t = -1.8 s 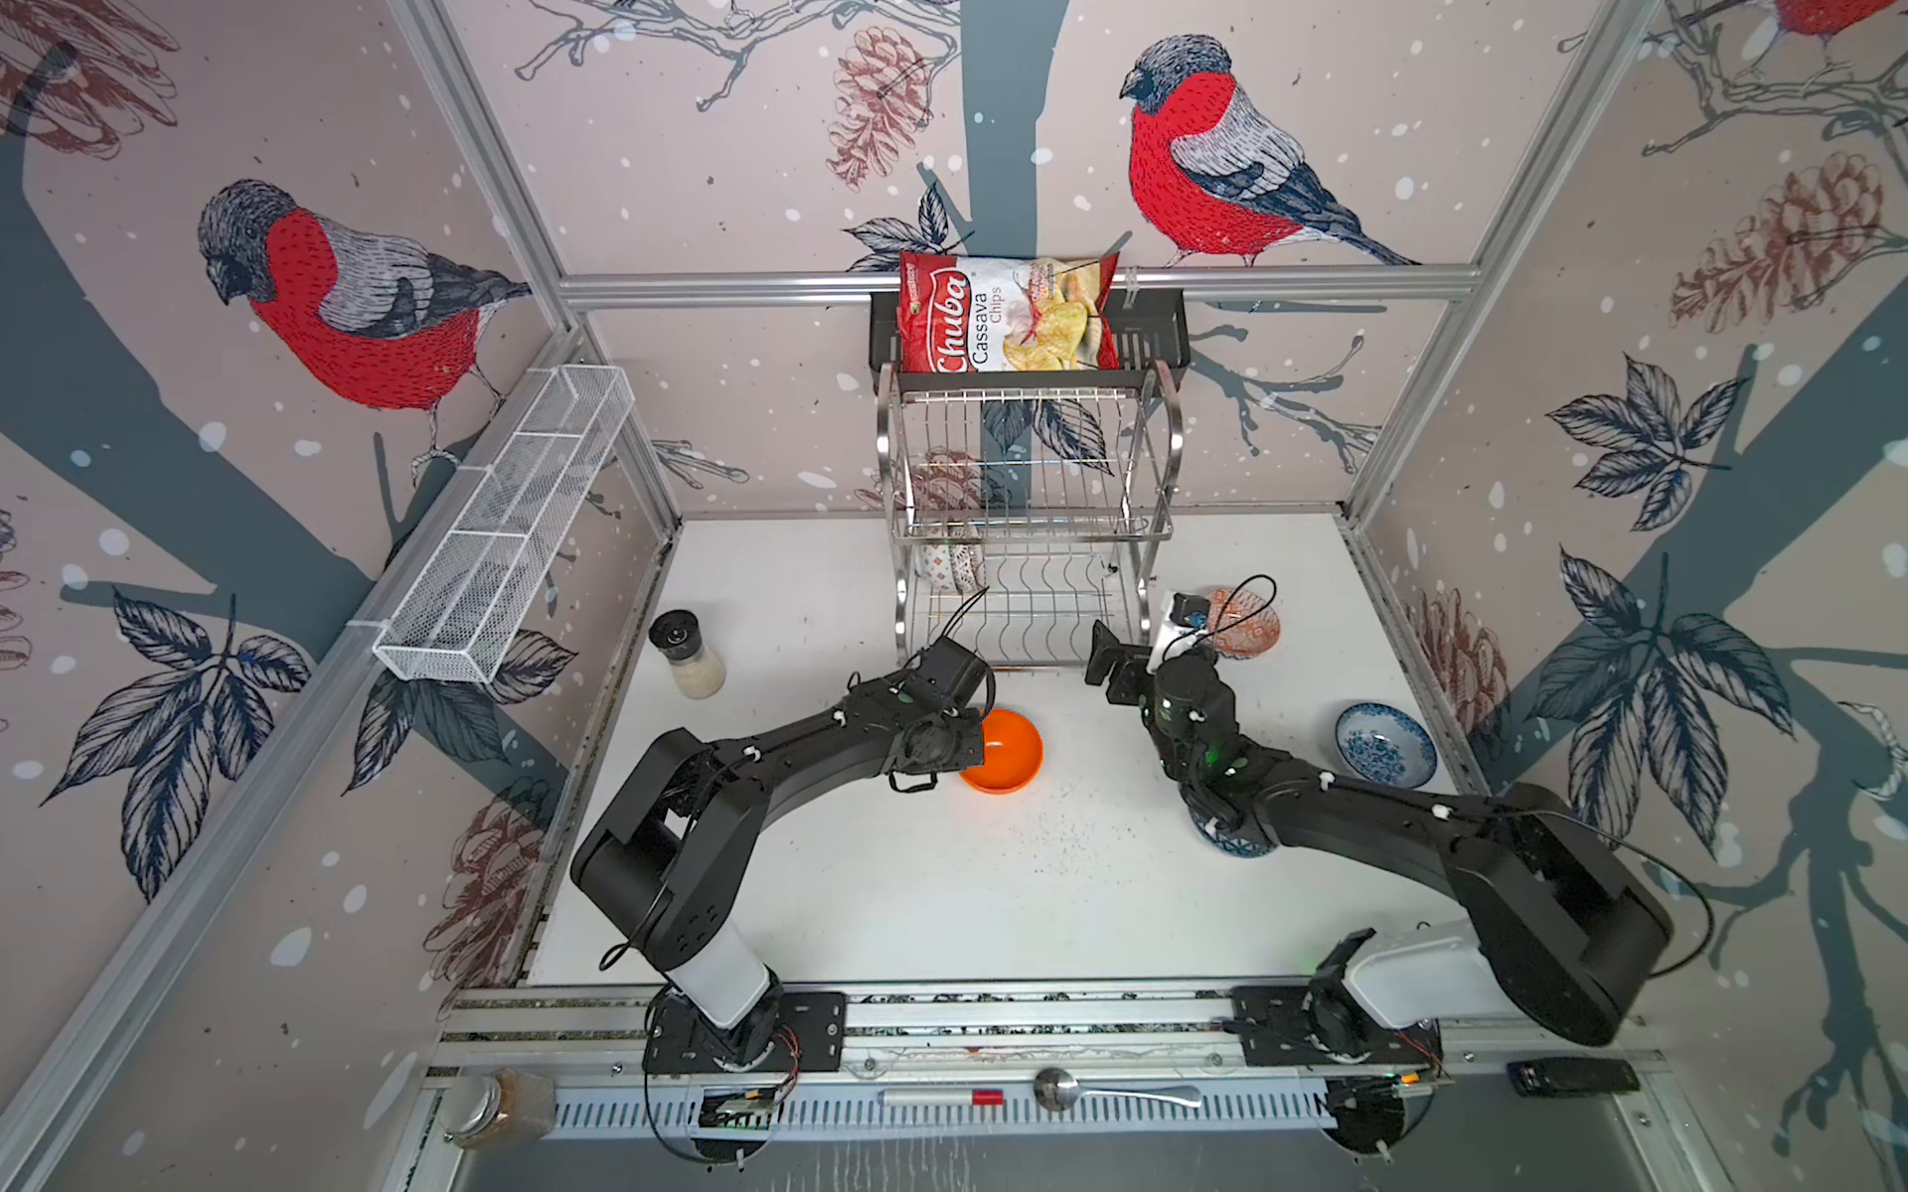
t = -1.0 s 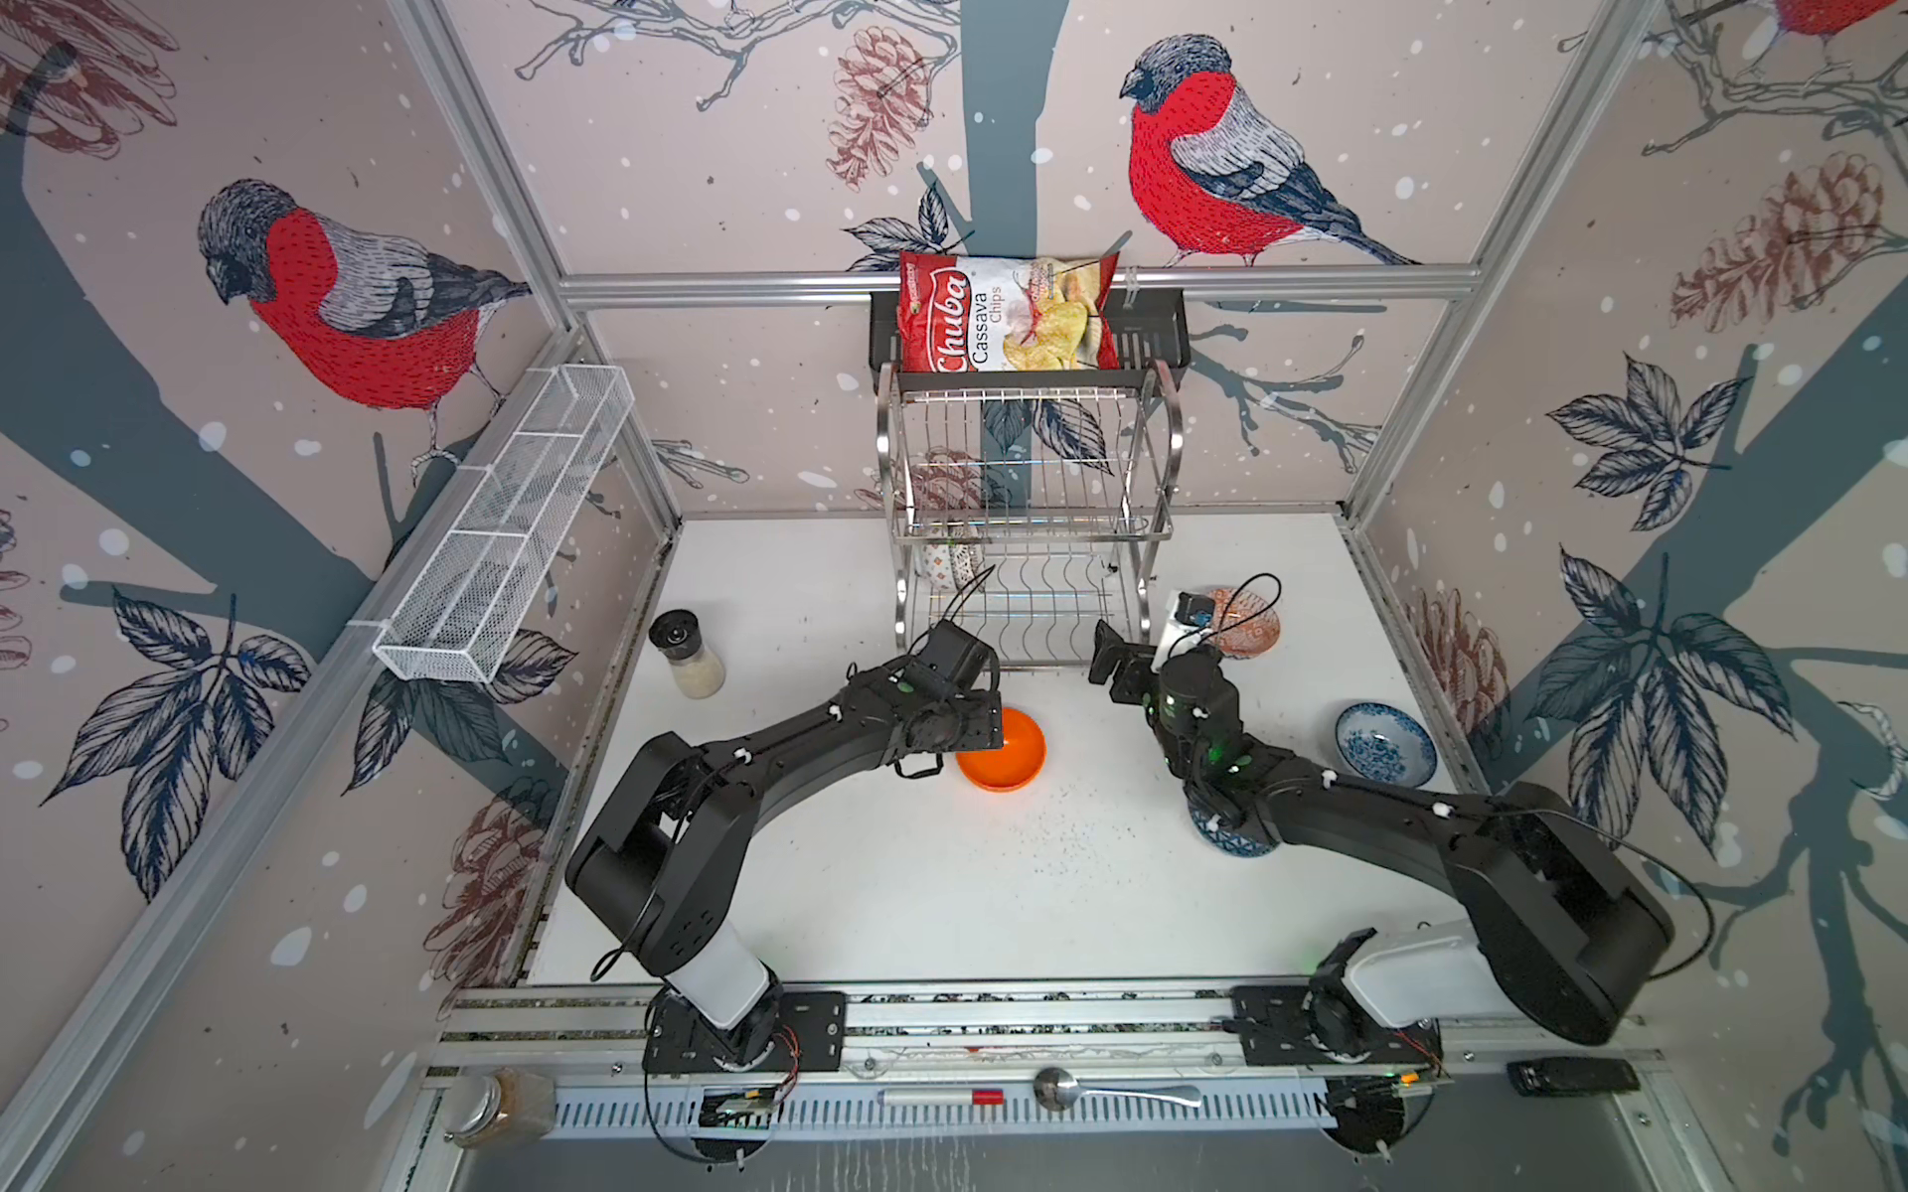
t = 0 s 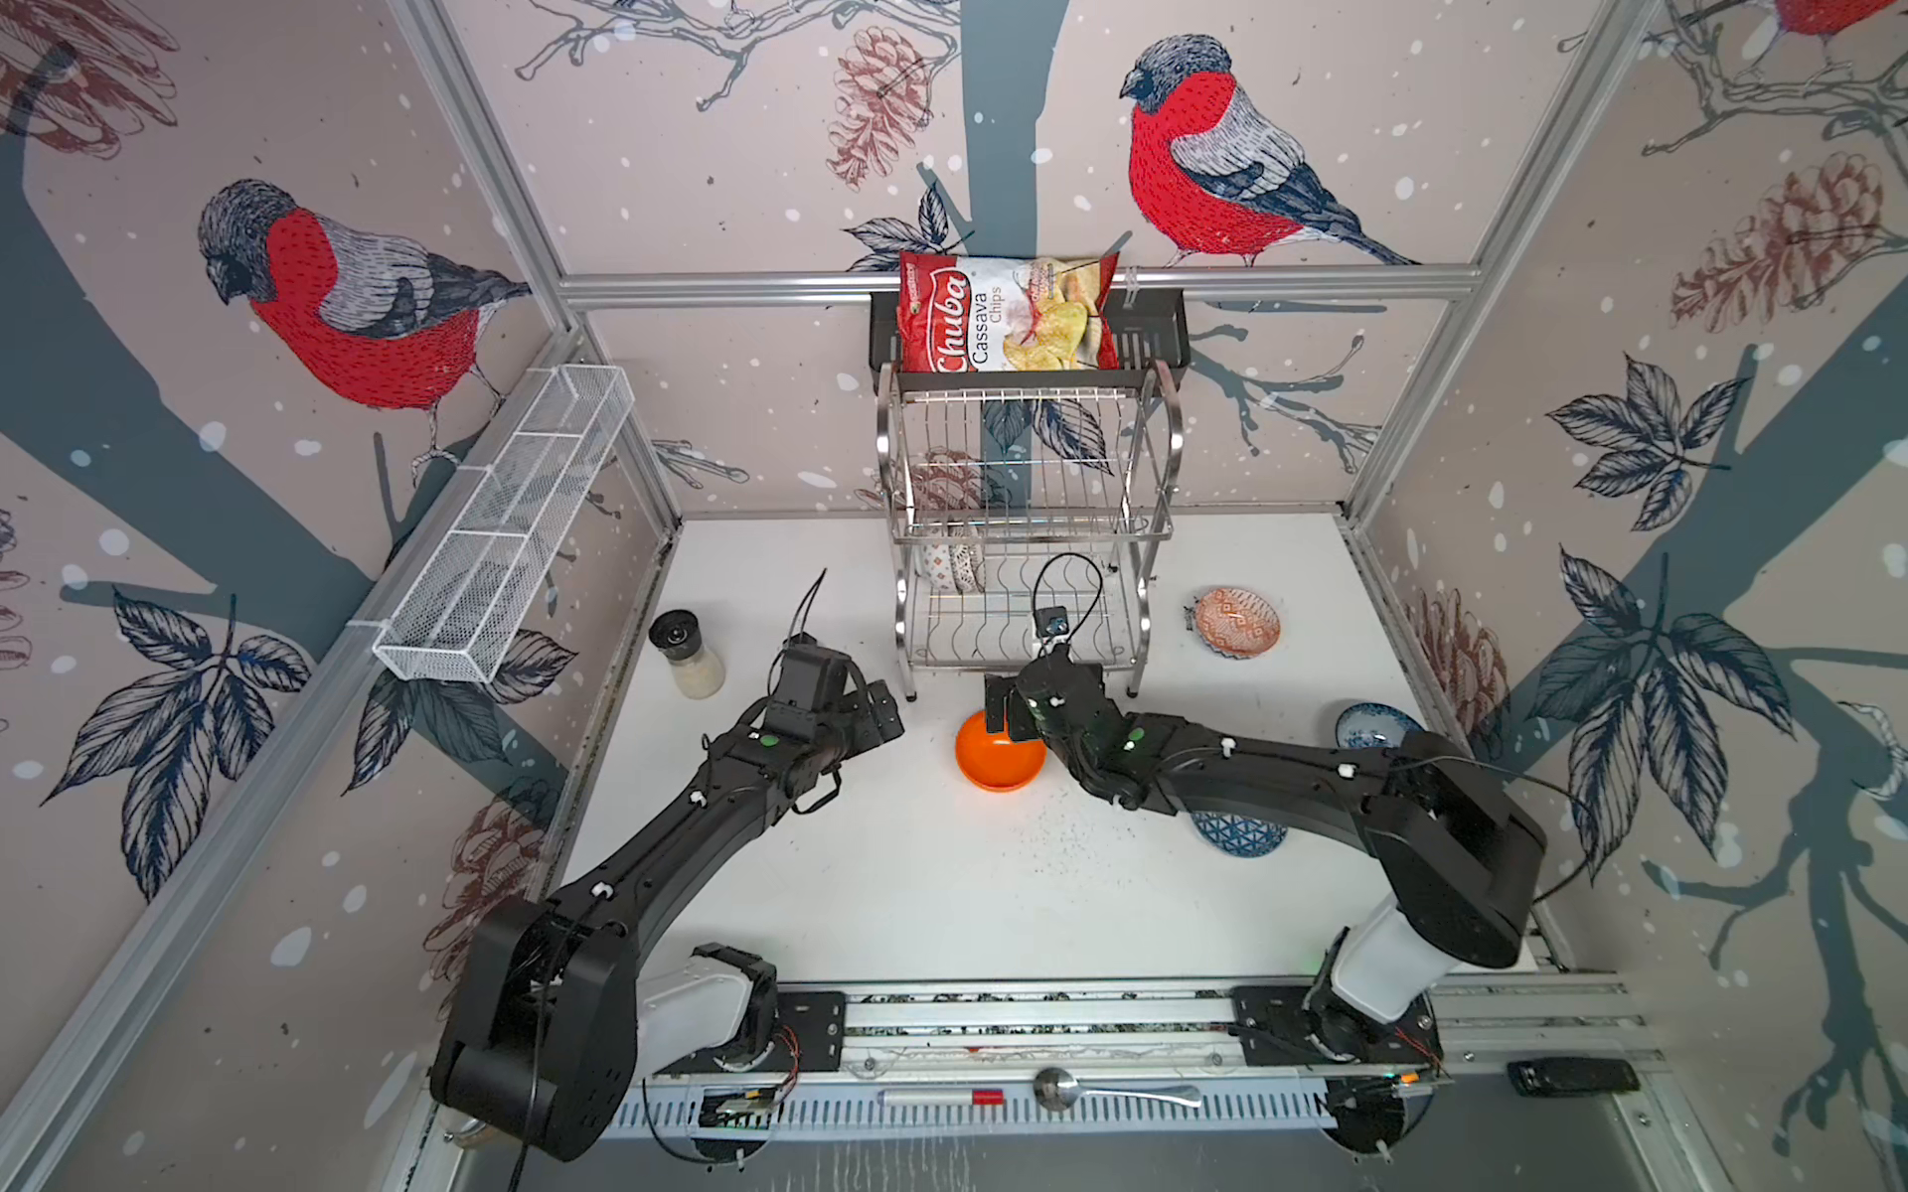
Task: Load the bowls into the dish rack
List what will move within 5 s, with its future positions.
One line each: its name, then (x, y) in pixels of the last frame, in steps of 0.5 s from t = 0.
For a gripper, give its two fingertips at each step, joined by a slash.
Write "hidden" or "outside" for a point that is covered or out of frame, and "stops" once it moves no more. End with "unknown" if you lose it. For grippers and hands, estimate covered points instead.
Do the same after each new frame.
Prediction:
orange bowl: (999, 748) (999, 748) (1000, 744) (1005, 725) (1009, 709) (1021, 666) (1048, 636) (1038, 626) (1023, 611) (1011, 598) (999, 578)
robot's left gripper: (830, 732)/(894, 705) (831, 748)/(884, 712) (835, 746)/(886, 710) (840, 741)/(890, 705) (845, 737)/(894, 701) (866, 689)/(917, 664) (896, 655)/(949, 643) stops
robot's right gripper: (987, 679)/(1058, 668) (940, 733)/(1001, 713) (949, 746)/(980, 733) (962, 736)/(969, 734) (970, 721)/(975, 719) (996, 665)/(1001, 663) (1027, 637)/(1031, 636) (1028, 621)/(1032, 620) (1015, 601)/(1018, 601) (1011, 578)/(1012, 580) (1002, 552)/(1003, 553)

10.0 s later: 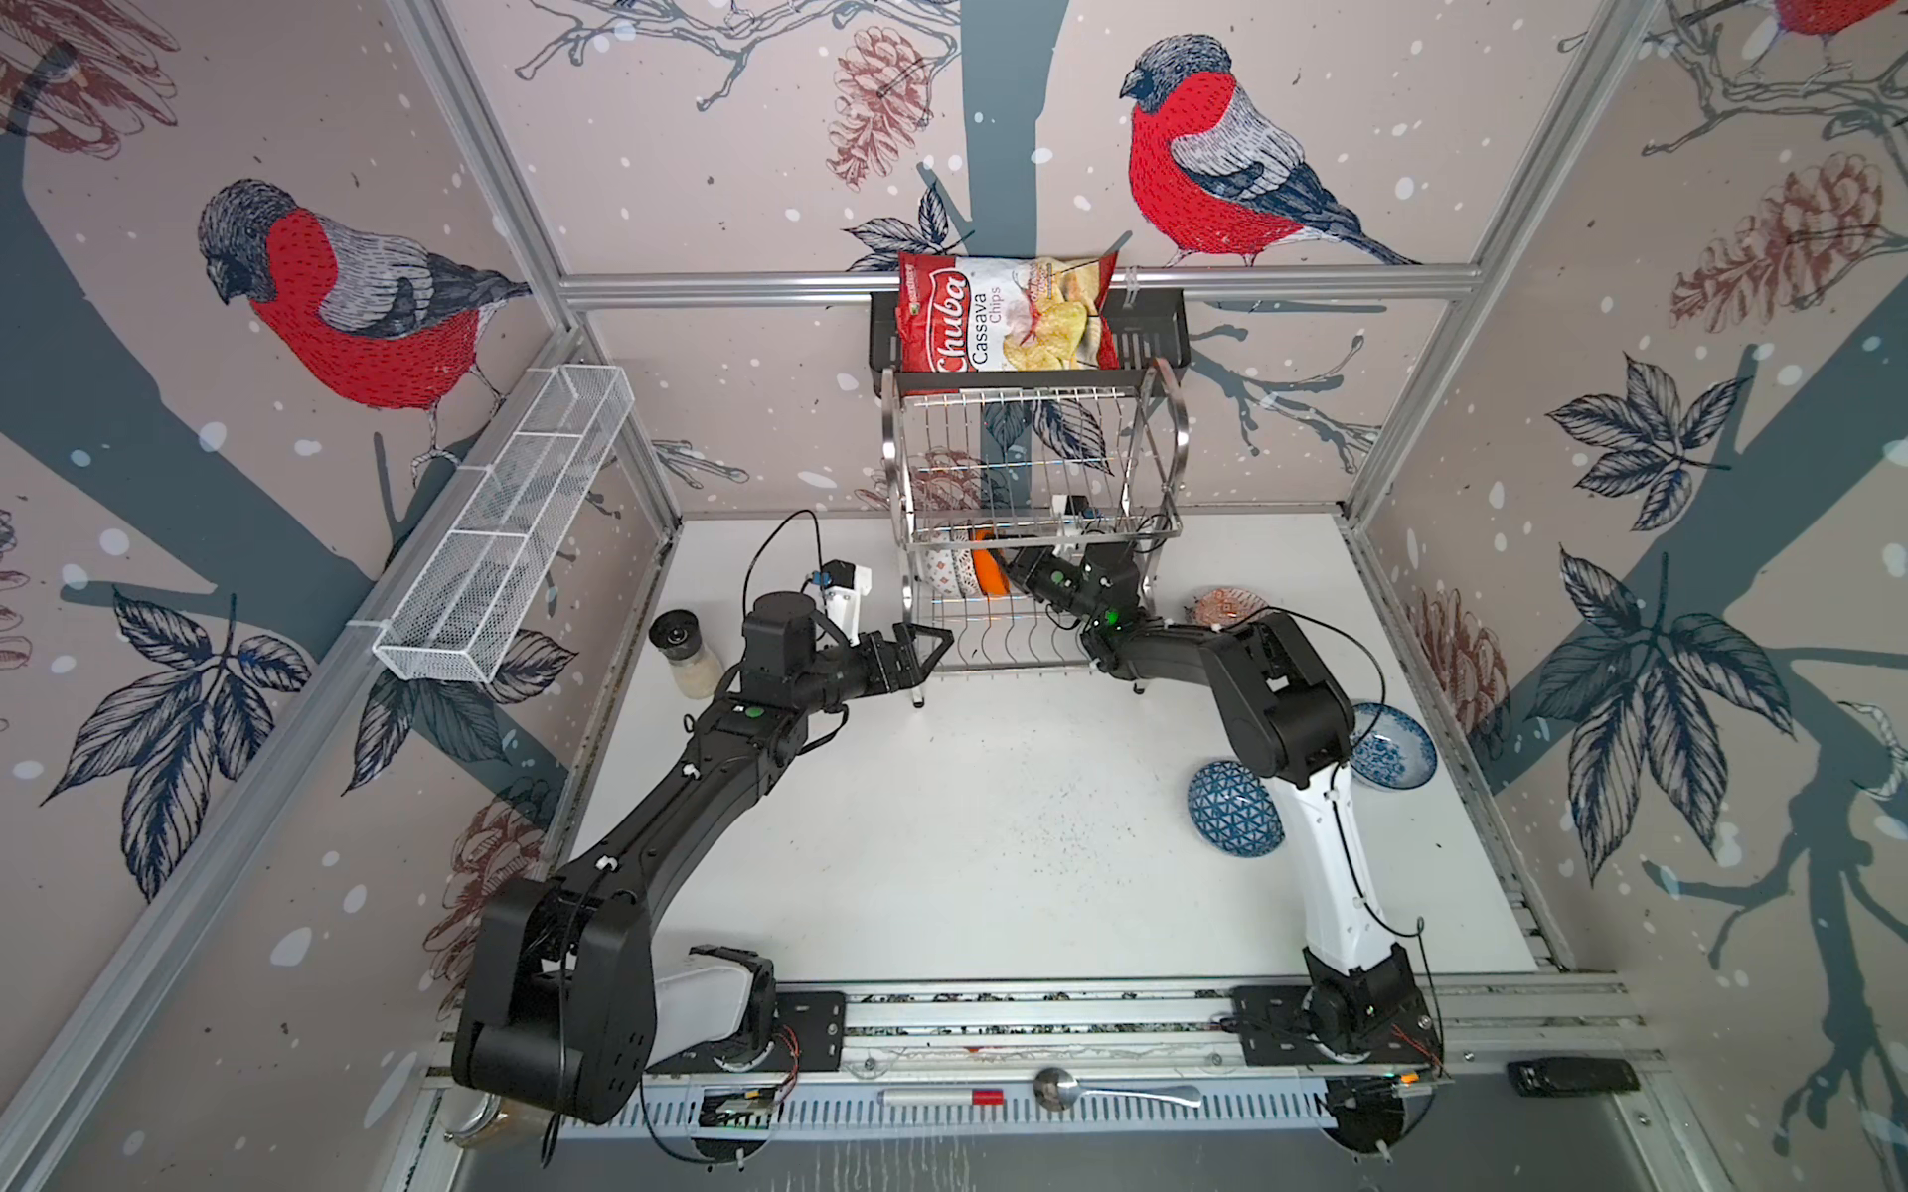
robot's left gripper: (904, 646)/(950, 637) (904, 646)/(950, 636) (904, 645)/(950, 635) (904, 642)/(950, 633) (920, 649)/(967, 644) (944, 672)/(993, 669) (986, 688)/(1036, 687) (998, 698)/(1047, 688) (992, 696)/(1043, 684) (972, 699)/(1027, 686) (946, 707)/(1001, 690)
robot's right gripper: (983, 538)/(987, 543) (996, 553)/(1003, 560) (1004, 555)/(1012, 564) (1020, 563)/(1030, 575) (1042, 576)/(1063, 593) (1077, 610)/(1118, 621) (1184, 641)/(1244, 665) (1260, 627)/(1310, 672) (1250, 623)/(1277, 650) (1248, 634)/(1260, 645) (1253, 646)/(1257, 649)

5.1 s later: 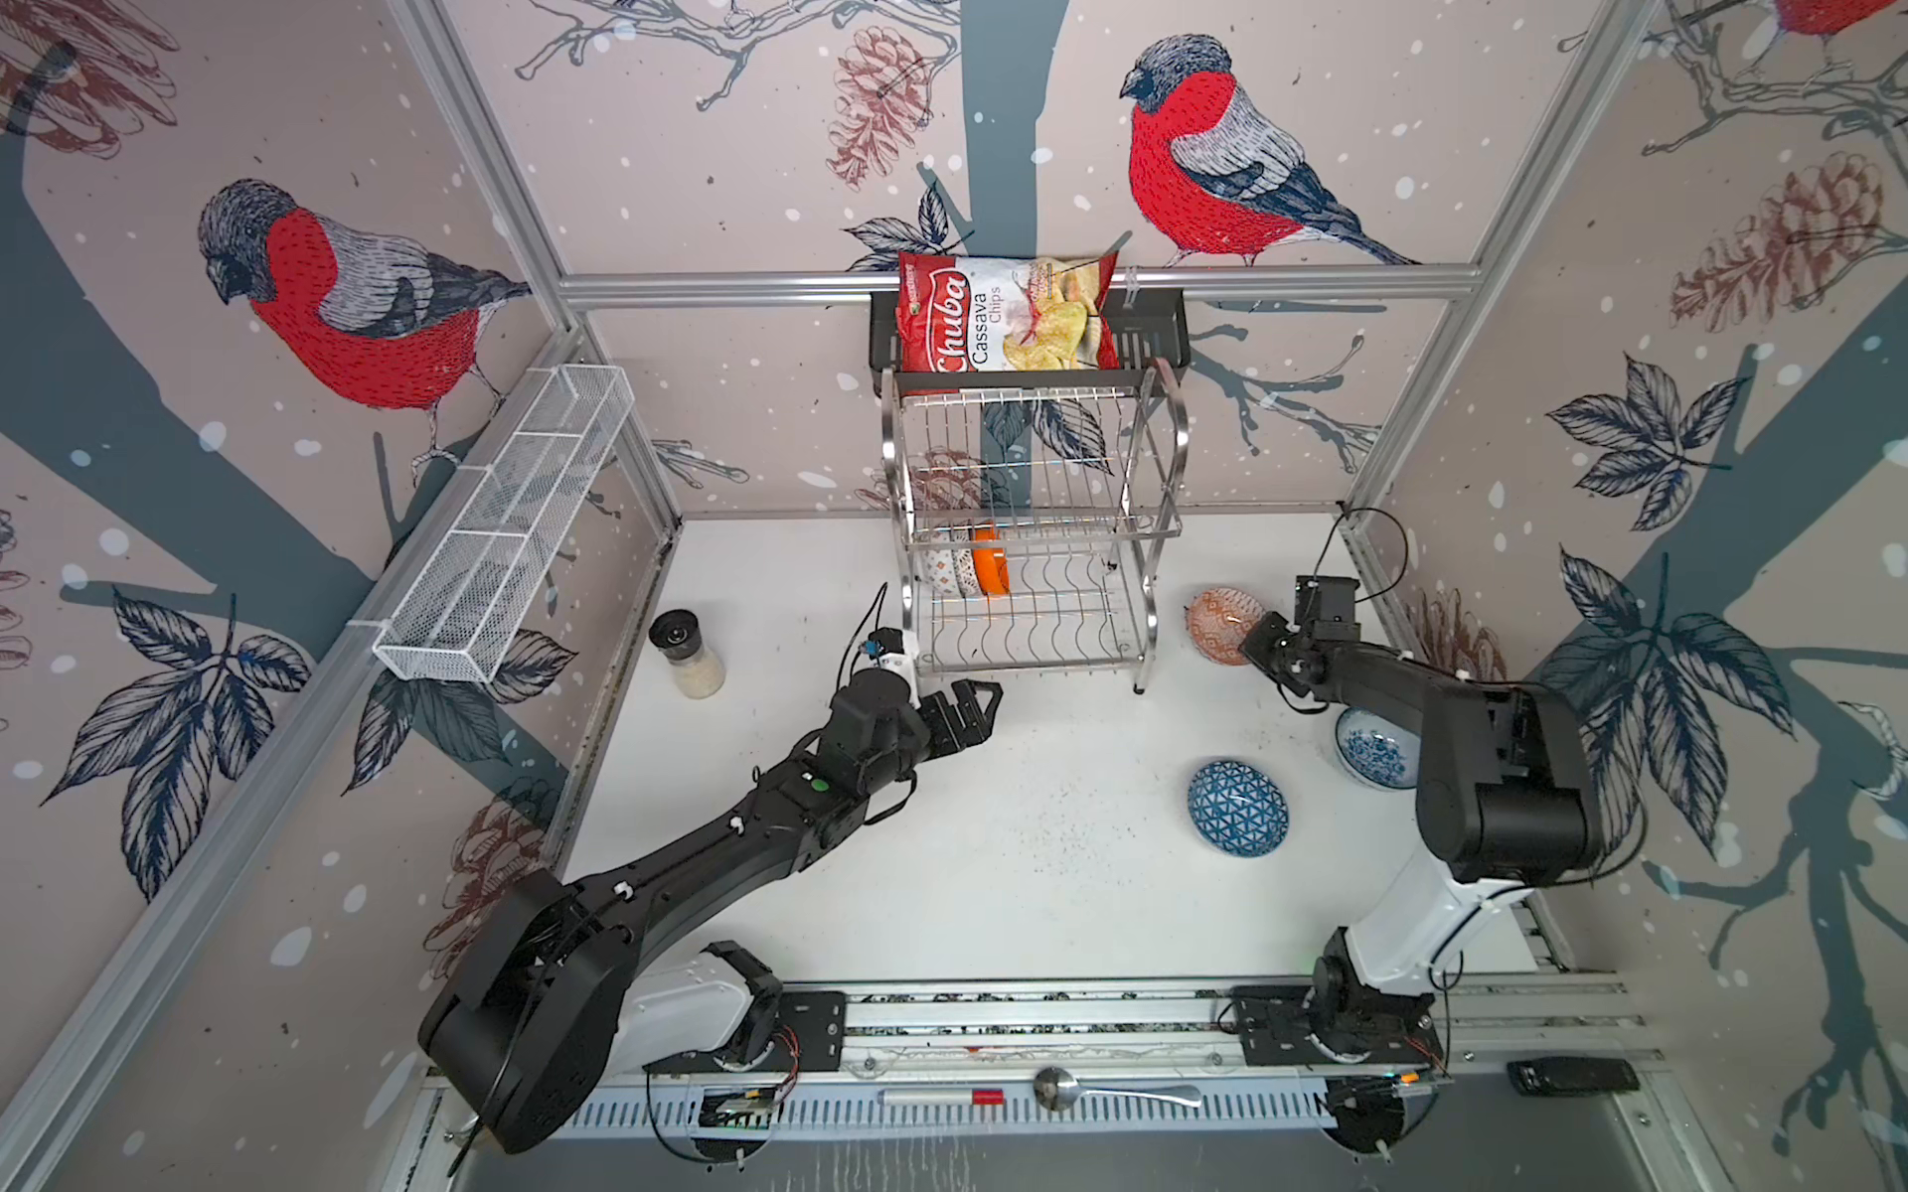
red and blue patterned bowl: (1228, 623) (1222, 638) (1160, 703) (1058, 727) (1035, 724) (1035, 724) hidden hidden hidden (1040, 673) (1011, 656)
robot's left gripper: (945, 706)/(999, 689) (940, 707)/(992, 689) (939, 715)/(989, 697) (919, 722)/(967, 699) (911, 726)/(958, 702) (906, 730)/(951, 704) (886, 732)/(924, 700) (887, 738)/(924, 704) (890, 730)/(927, 697) (896, 695)/(934, 665) (900, 676)/(945, 652)
robot's right gripper: (1255, 646)/(1258, 649) (1253, 658)/(1257, 660) (1191, 713)/(1195, 714) (1090, 729)/(1094, 730) (1051, 712)/(1075, 715) (1030, 696)/(1078, 694) (972, 723)/(1011, 714) (996, 724)/(1002, 722) (990, 715)/(995, 714) (1009, 668)/(1013, 668) (993, 639)/(996, 639)

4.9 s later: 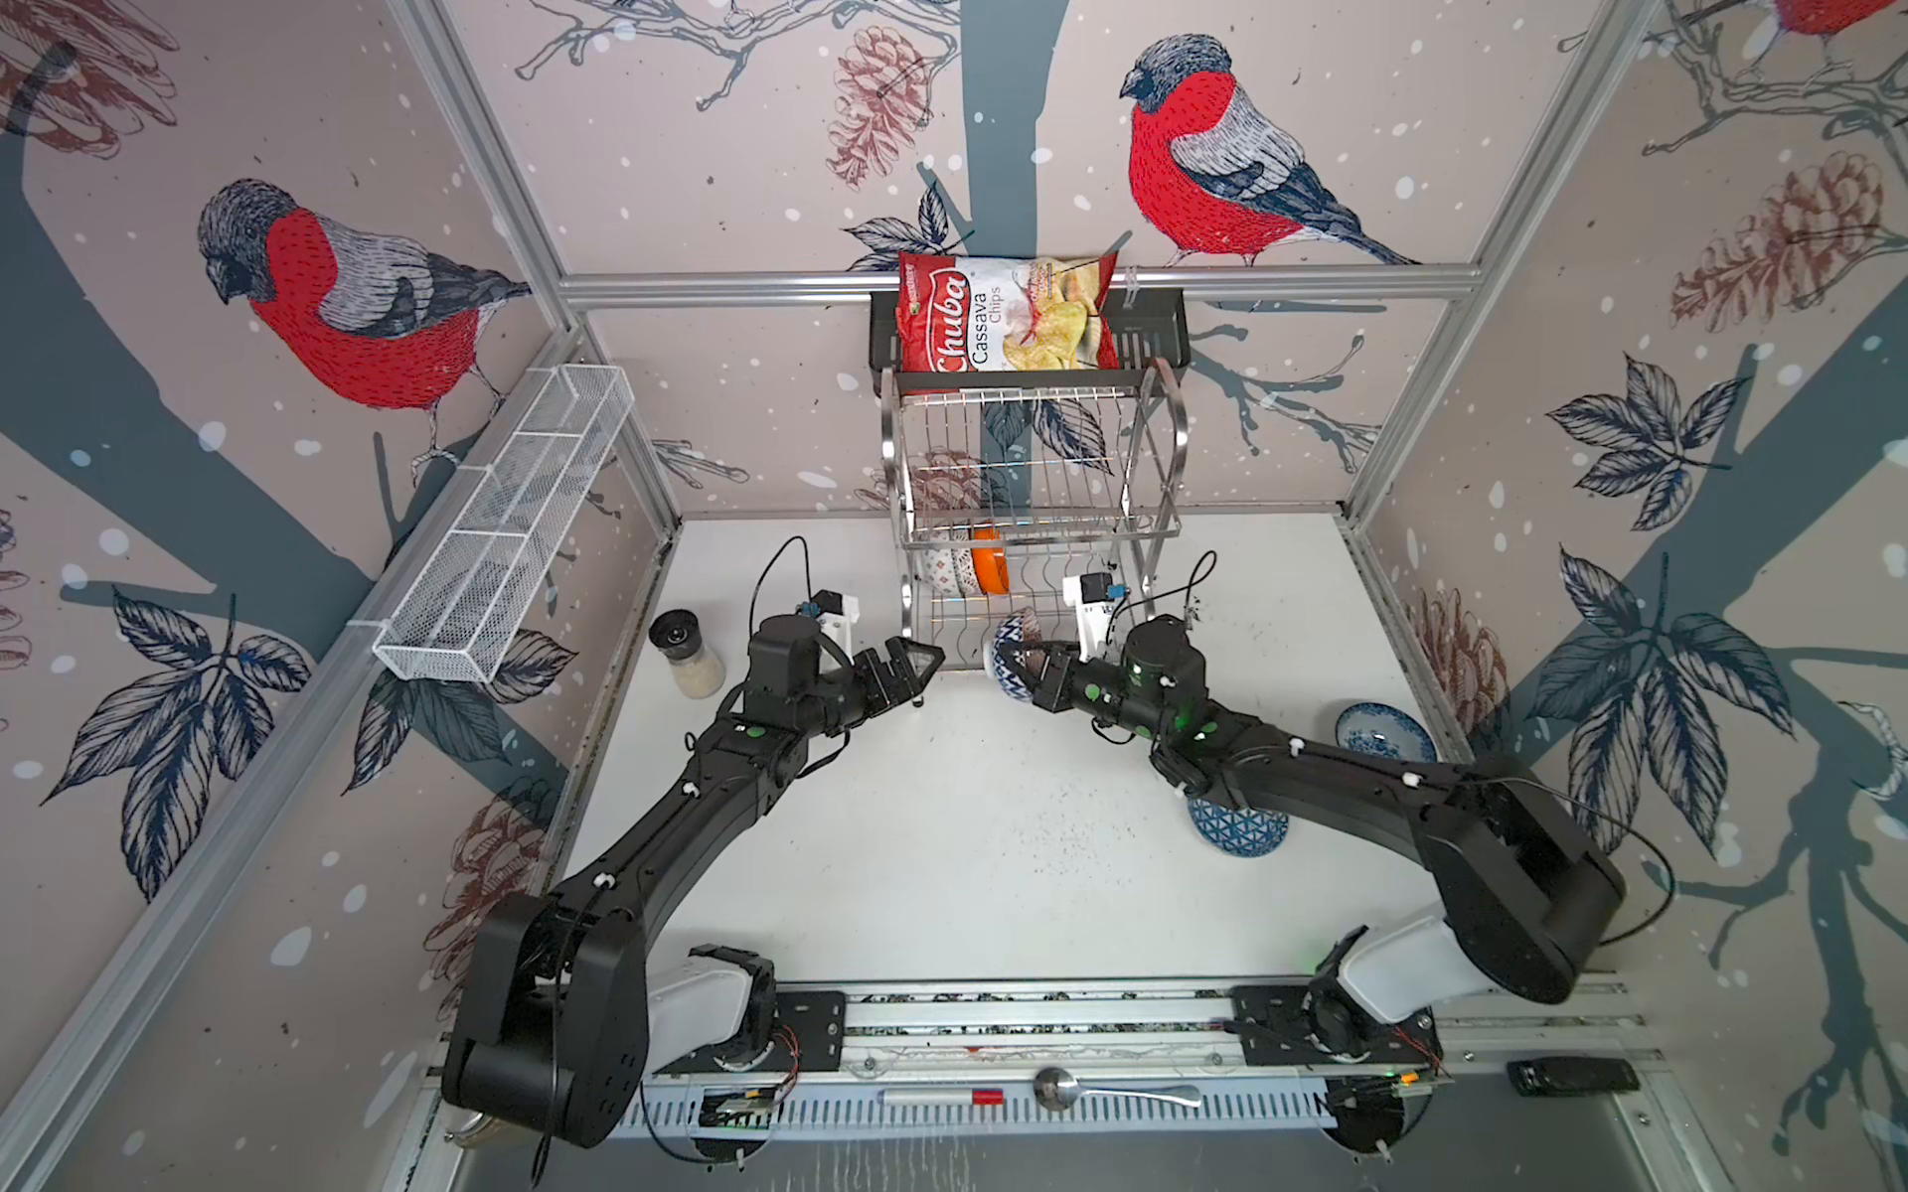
red and blue patterned bowl: (1017, 659) (987, 644) (963, 632) (953, 626) stops
robot's right gripper: (1000, 648)/(1003, 647) (974, 631)/(976, 631) (957, 608)/(958, 609) (945, 606)/(946, 607) (943, 606)/(944, 607) (943, 604)/(944, 606) (948, 608)/(949, 610) (947, 604)/(950, 607) (950, 601)/(953, 606) (956, 616)/(962, 623) (965, 624)/(981, 634)

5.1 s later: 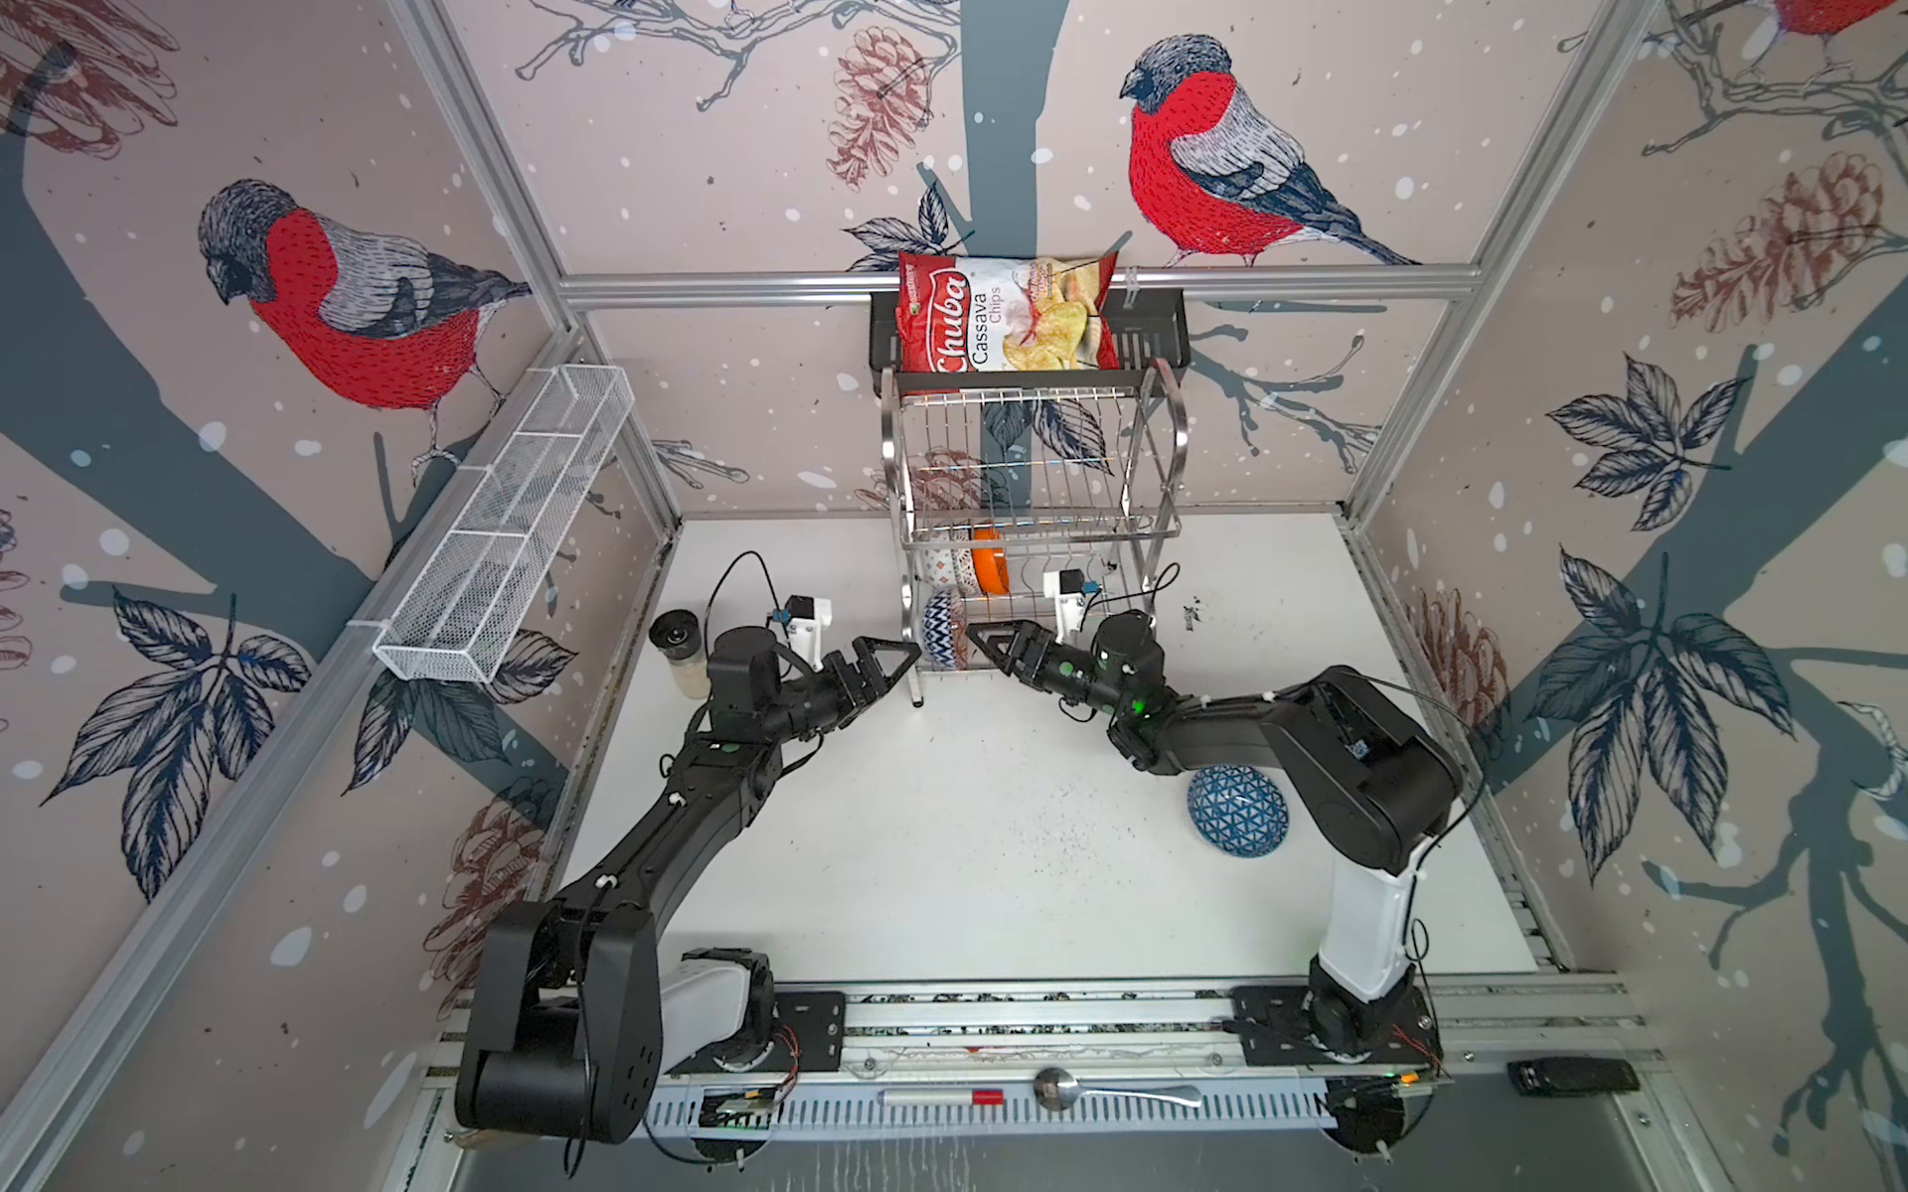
dark blue patterned bowl: (1237, 808) (1237, 808) (1237, 808) (1237, 808) (1237, 808) hidden hidden hidden (1172, 760) hidden hidden
robot's left gripper: (887, 677)/(917, 650) (902, 676)/(935, 654) (973, 687)/(1020, 685) (1016, 704)/(1066, 706) (1015, 705)/(1065, 706) (1013, 700)/(1065, 700) (1012, 694)/(1065, 694) (983, 687)/(1034, 680) stops
robot's right gripper: (969, 629)/(988, 639) (1004, 652)/(1054, 657) (1105, 677)/(1170, 690) (1168, 719)/(1236, 749) (1169, 758)/(1234, 793) (1152, 745)/(1215, 778) (1106, 734)/(1168, 760) (1094, 714)/(1158, 735) (1116, 735)/(1176, 753) (1109, 753)/(1142, 758) (1115, 746)/(1126, 748)

